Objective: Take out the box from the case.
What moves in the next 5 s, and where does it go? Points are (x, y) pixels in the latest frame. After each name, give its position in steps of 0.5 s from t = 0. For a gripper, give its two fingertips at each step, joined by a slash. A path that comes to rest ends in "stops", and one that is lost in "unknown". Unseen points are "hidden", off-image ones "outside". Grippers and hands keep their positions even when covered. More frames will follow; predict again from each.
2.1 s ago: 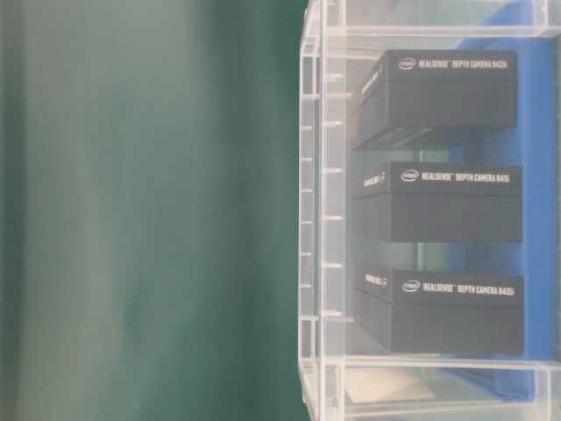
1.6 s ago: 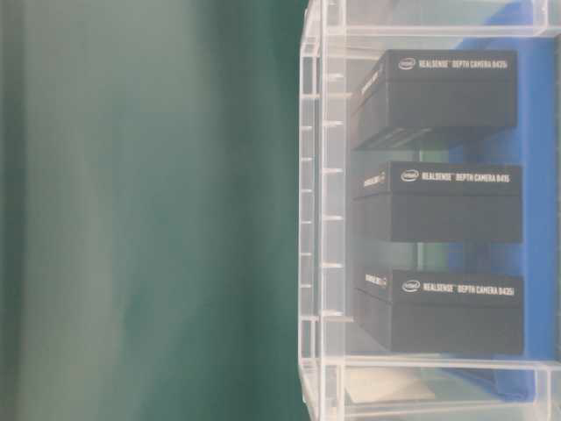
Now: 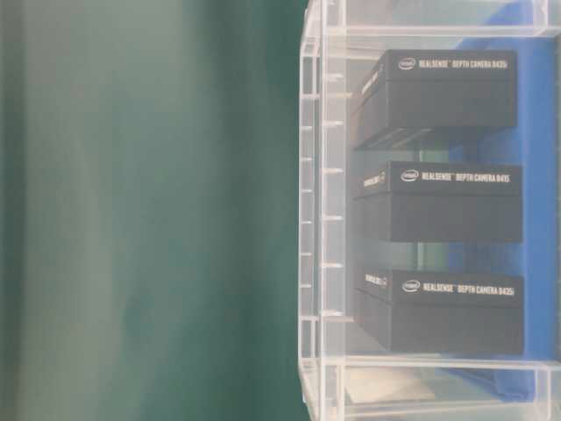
robot's right gripper: outside (260, 21)/outside (256, 132)/(265, 38) (270, 223)/(284, 129) (282, 256)/(298, 162) (282, 256)/(299, 161) (286, 256)/(301, 161) (297, 257)/(311, 162) (321, 258)/(331, 163) (338, 253)/(346, 158) (349, 253)/(358, 159)

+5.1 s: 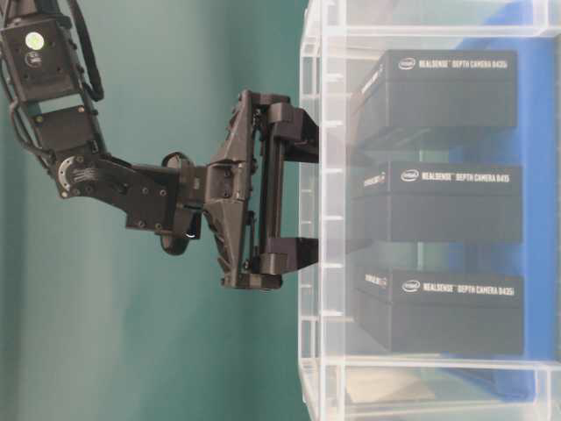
black RealSense D415 box: (437, 202) (437, 202) (437, 201) (437, 198) (434, 193) (375, 198) (297, 201) (243, 192) (193, 184) stops
robot's right gripper: (353, 253)/(361, 159) (370, 254)/(376, 160) (387, 250)/(393, 157) (389, 239)/(394, 172) (389, 240)/(393, 173) (330, 235)/(334, 167) (229, 236)/(234, 167) (156, 227)/(162, 157) (147, 222)/(153, 152) stops

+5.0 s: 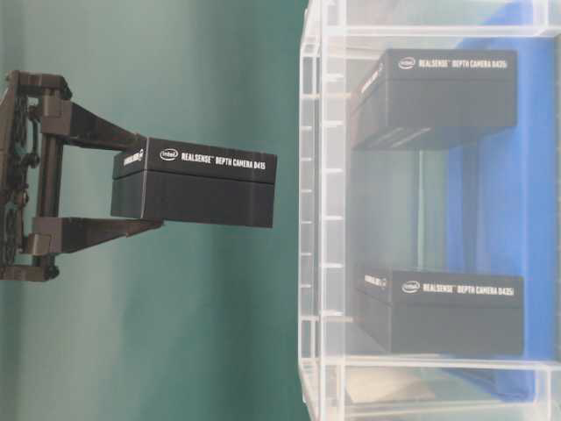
black RealSense D415 box: (194, 182) (186, 175) (172, 166) (147, 127) (158, 103) (249, 115) (395, 142) (527, 147) (558, 150) (559, 167) (559, 175)
robot's right gripper: (148, 221)/(153, 151) (133, 228)/(138, 147) (103, 236)/(110, 136) (49, 216)/(63, 78) (40, 209)/(55, 61) (141, 228)/(150, 76) (343, 257)/(349, 109) (503, 233)/(507, 90) (557, 237)/outside (555, 264)/outside (553, 263)/outside

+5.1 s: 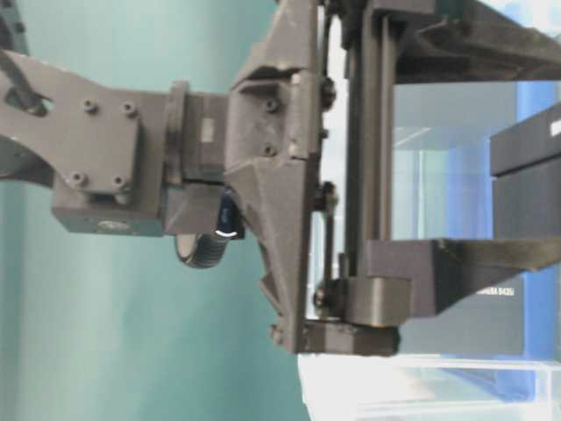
robot's right gripper: (546, 255)/(553, 66) (504, 258)/(509, 74) (303, 257)/(313, 82) (177, 245)/(185, 70) (178, 214)/(177, 42) outside outside outside outside outside outside

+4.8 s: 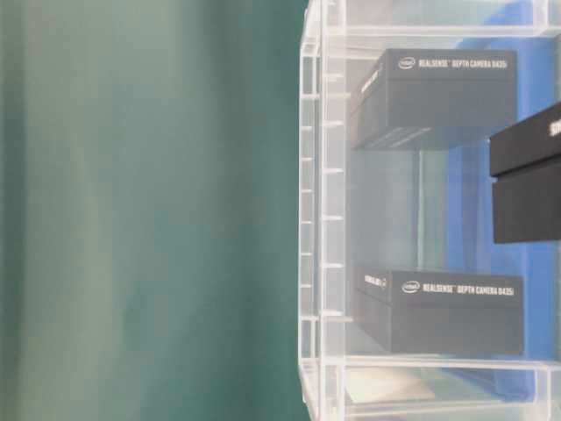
robot's left gripper: outside outside (211, 378)/(188, 290) (232, 336)/(212, 243) (241, 334)/(223, 242) (241, 336)/(224, 243) (246, 339)/(230, 246) (284, 352)/(272, 258) (330, 341)/(323, 247) (346, 338)/(342, 247) (366, 343)/(363, 253)

